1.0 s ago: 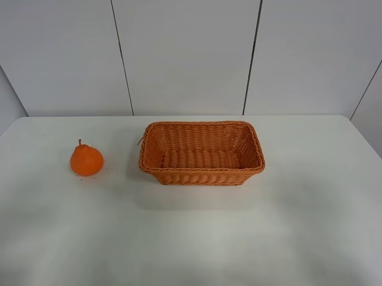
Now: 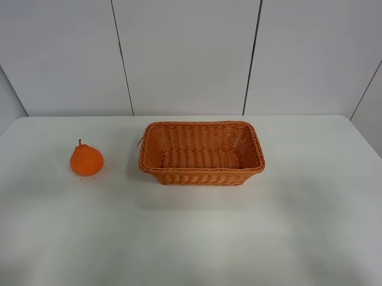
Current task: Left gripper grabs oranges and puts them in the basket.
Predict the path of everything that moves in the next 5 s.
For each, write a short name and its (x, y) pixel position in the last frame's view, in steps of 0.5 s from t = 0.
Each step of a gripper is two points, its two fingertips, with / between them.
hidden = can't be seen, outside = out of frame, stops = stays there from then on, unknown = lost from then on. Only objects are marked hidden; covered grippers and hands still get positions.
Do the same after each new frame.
orange fruit with stem: (87, 160) (87, 160) (87, 160) (87, 161) (88, 162) (91, 153) (95, 132) (100, 111) (137, 103) (199, 137) (198, 155)
black robot gripper: outside outside (25, 118)/(62, 117) (55, 131)/(85, 130) (64, 150)/(93, 148) (72, 150)/(98, 150) (79, 127)/(100, 129) (86, 103)/(103, 107) (123, 94)/(138, 101) (189, 129)/(200, 135) (186, 146)/(213, 156)

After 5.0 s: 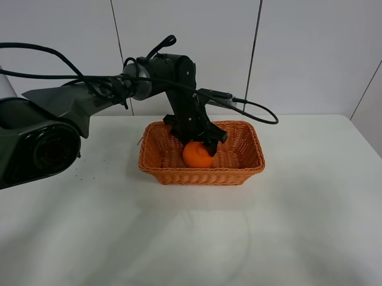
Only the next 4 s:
black robot gripper: (186, 146)/(213, 156) (170, 135)/(199, 145) (134, 107)/(166, 113) (75, 106)/(107, 108) (57, 108)/(91, 108) (18, 107)/(61, 106) outside outside outside

